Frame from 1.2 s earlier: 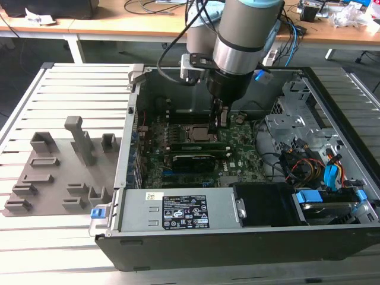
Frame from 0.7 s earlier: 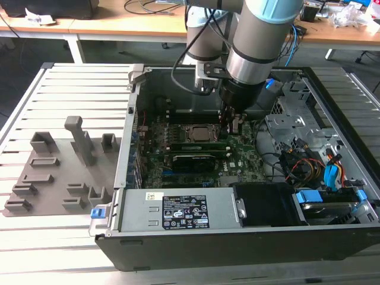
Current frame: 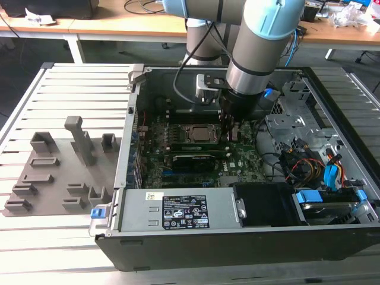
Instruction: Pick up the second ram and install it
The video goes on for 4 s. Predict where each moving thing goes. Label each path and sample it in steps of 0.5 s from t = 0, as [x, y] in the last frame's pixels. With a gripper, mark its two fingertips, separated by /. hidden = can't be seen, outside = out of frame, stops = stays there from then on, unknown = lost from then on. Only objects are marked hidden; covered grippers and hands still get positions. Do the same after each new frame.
gripper: [221, 147]/[221, 148] [221, 145]/[221, 145] [205, 145]/[205, 145] [190, 145]/[190, 146] [183, 147]/[183, 148] [183, 149]/[183, 149] [187, 147]/[187, 147] [197, 144]/[197, 144] [198, 131]/[198, 132]

